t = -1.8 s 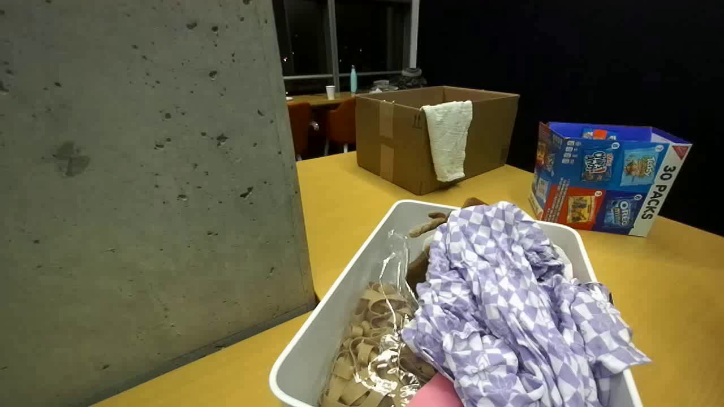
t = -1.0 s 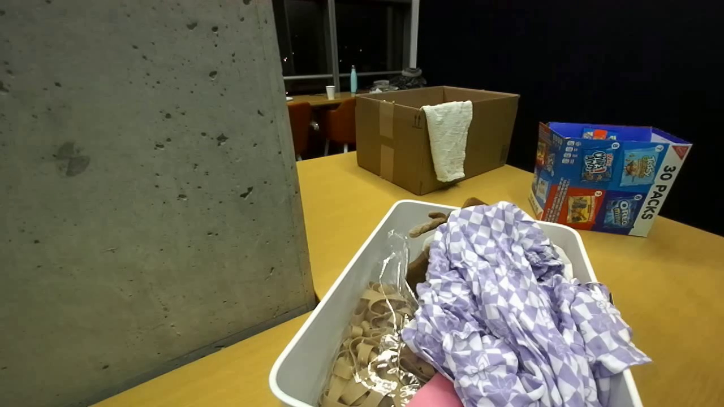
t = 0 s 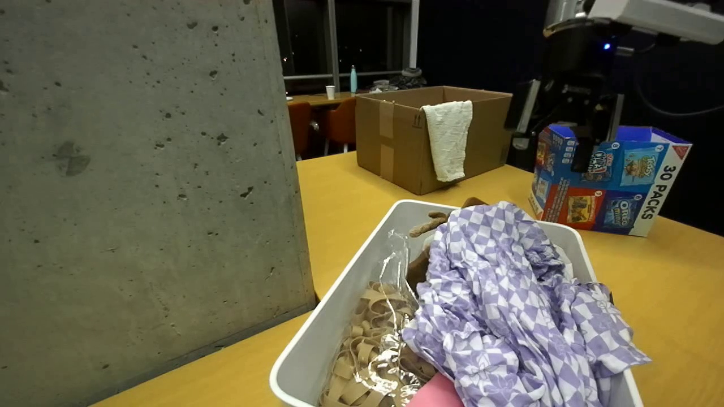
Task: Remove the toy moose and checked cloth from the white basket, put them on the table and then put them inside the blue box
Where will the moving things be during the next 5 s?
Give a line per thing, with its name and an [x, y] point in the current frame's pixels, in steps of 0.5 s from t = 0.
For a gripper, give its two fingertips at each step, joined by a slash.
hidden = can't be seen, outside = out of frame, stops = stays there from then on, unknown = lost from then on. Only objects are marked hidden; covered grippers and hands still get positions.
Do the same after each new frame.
brown toy moose: [450, 240] [450, 240] [450, 240] [450, 245] [450, 246] [450, 246] [448, 252] hidden hidden [494, 270] [542, 241]
purple checked cloth: [517, 318] [517, 318] [517, 318] [517, 318] [517, 318] [517, 318] [517, 318] [517, 328] [529, 335] [544, 340] [546, 352]
white basket: [455, 330] [455, 330] [455, 330] [455, 330] [455, 330] [455, 330] [455, 330] [455, 330] [463, 333] [474, 337] [488, 340]
white and orange plastic bag: [515, 288] [515, 288] [515, 288] [515, 288] [515, 288] [515, 288] [515, 288] [515, 288] [533, 300] [555, 314] [573, 314]
gripper: [576, 173]/[524, 170] [532, 197]/[482, 198] [516, 198]/[468, 200] [501, 213]/[474, 216] [501, 218]/[490, 220] [534, 197]/[511, 204] [489, 212]/[444, 223] [470, 282]/[421, 293] [472, 317]/[446, 321] [505, 279]/[490, 281] [550, 230]/[534, 232]

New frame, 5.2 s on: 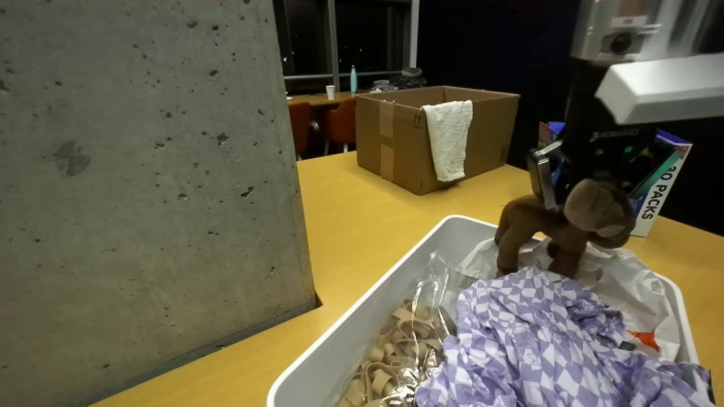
brown toy moose: [566, 226] [657, 157] [667, 165] [608, 226] [600, 249] hidden hidden hidden hidden hidden hidden
gripper: [584, 222]/[566, 223] [685, 147]/[665, 147] [686, 166]/[671, 164] [614, 232]/[603, 230] [617, 264]/[588, 260] [637, 233]/[583, 229] [659, 205]/[590, 202] [633, 222]/[557, 224] [573, 250]/[501, 257] [573, 309]/[496, 318] [554, 315]/[518, 320]

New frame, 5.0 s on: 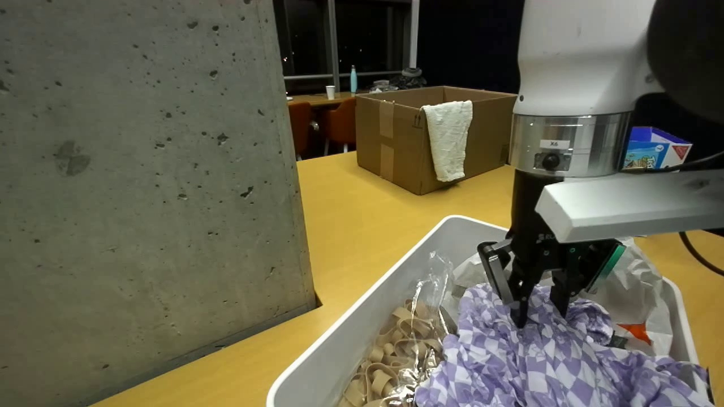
purple checked cloth: [545, 362] [545, 360] [545, 332] [598, 282] [645, 276] [688, 275] [701, 326] hidden [682, 247] [676, 269] [662, 291]
gripper: [554, 315]/[518, 320] [535, 315]/[533, 315] [537, 224]/[535, 224] [646, 120]/[643, 120] outside outside outside outside outside [643, 195]/[642, 195] [560, 223]/[559, 223]

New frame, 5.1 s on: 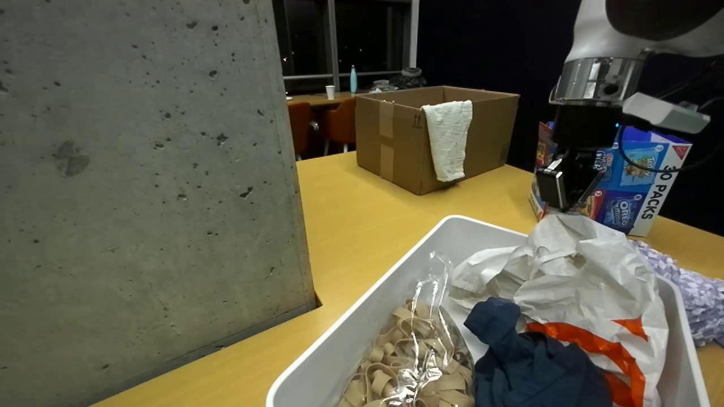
brown toy moose: hidden hidden hidden hidden hidden hidden hidden hidden hidden [645, 285] [667, 234]
purple checked cloth: [658, 296] [658, 296] [658, 296] [658, 296] [658, 296] [658, 298] [658, 300] [658, 301] [656, 301] [660, 298] [674, 253]
gripper: [553, 230]/[553, 230] [549, 233]/[537, 237] [593, 214]/[559, 222] [665, 229]/[623, 237] [670, 235]/[626, 241] [638, 276]/[595, 281] [621, 297]/[580, 302] [592, 301]/[566, 305] [580, 296]/[570, 297] [600, 272]/[591, 273] [657, 212]/[647, 212]

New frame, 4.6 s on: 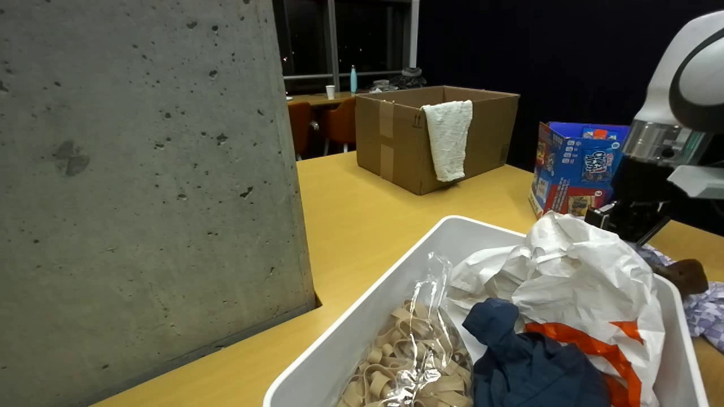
brown toy moose: [645, 285] [672, 221] [698, 170] [718, 131] [717, 111] [709, 97] [706, 83] [700, 82] [695, 82] [685, 81] [661, 77]
purple checked cloth: [661, 297] [677, 242] [693, 205] [709, 183] [707, 166] [694, 143] [692, 124] [689, 127] [685, 129] [678, 130] [659, 124]
gripper: [608, 262]/[599, 263] [673, 199]/[663, 199] outside outside outside outside outside outside outside [690, 52]/[682, 58] [648, 53]/[641, 59]

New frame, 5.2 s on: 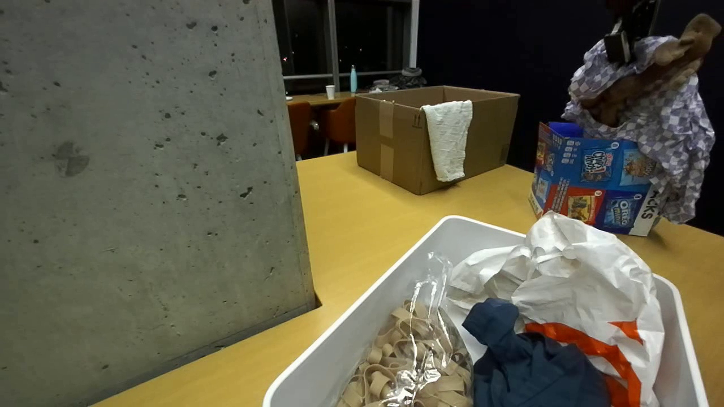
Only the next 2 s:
brown toy moose: [652, 76] [647, 97] [647, 112] [640, 118] [622, 118]
purple checked cloth: [652, 121] [646, 138] [644, 149] [641, 154] [637, 156]
gripper: [637, 62]/[631, 68] [626, 91]/[621, 96] [626, 104]/[616, 116] [634, 87]/[613, 110] [632, 66]/[605, 91]

